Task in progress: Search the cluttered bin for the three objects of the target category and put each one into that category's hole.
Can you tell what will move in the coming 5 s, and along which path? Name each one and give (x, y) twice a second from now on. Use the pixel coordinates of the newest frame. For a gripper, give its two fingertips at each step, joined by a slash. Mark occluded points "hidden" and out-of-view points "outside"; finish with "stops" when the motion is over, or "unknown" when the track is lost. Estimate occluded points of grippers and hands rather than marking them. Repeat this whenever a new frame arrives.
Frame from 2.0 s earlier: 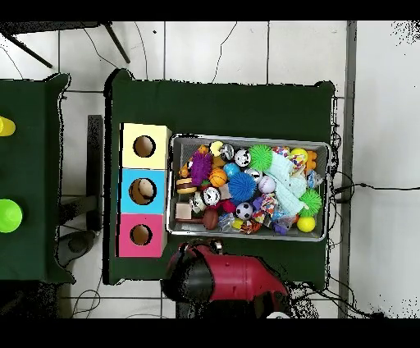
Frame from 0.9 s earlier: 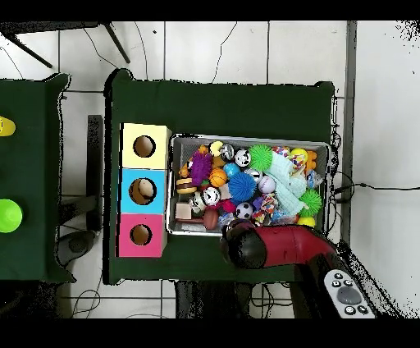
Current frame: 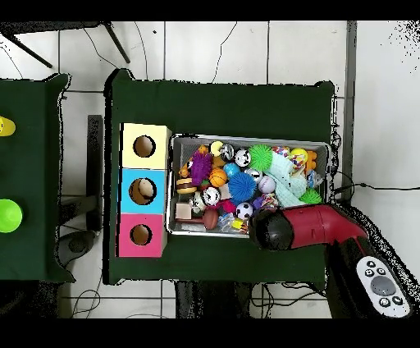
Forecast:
robot gripper: (256, 215)/(276, 215) (260, 214)/(280, 214) (261, 214)/(281, 214) (263, 212)/(282, 212) (263, 208)/(282, 207) (257, 198)/(273, 192) (241, 190)/(258, 179) (241, 192)/(258, 180) (245, 198)/(262, 186) (250, 195)/(266, 183) (253, 190)/(269, 180)

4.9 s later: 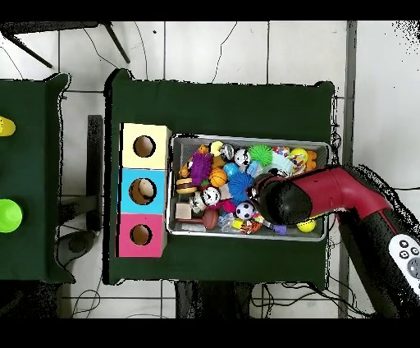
robot gripper: (253, 190)/(269, 180) (254, 188)/(270, 178) (254, 192)/(270, 181) (257, 201)/(272, 190) (255, 204)/(271, 193) (253, 206)/(269, 195) (252, 208)/(268, 197) (253, 207)/(268, 197) (252, 205)/(267, 195) (254, 200)/(269, 189) (257, 195)/(273, 184)

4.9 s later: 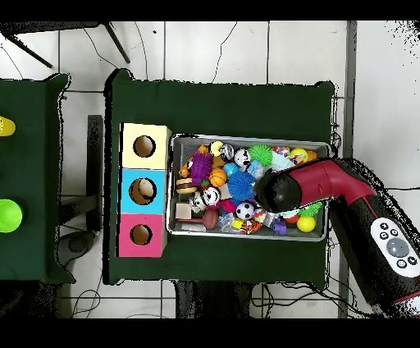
robot gripper: (257, 195)/(273, 185) (258, 194)/(274, 183) (258, 194)/(274, 183) (257, 195)/(273, 185) (255, 196)/(271, 185) (253, 196)/(269, 185) (253, 197)/(269, 186) (253, 198)/(269, 188) (251, 198)/(266, 188) (249, 192)/(263, 183) (249, 189)/(263, 179)

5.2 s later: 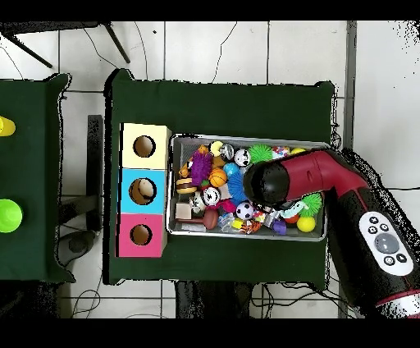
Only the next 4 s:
robot gripper: (249, 188)/(264, 179) (258, 195)/(272, 182) (256, 196)/(270, 183) (254, 195)/(269, 183) (252, 195)/(267, 183) (252, 196)/(267, 184) (249, 196)/(264, 184) (246, 196)/(261, 185) (246, 196)/(259, 186)

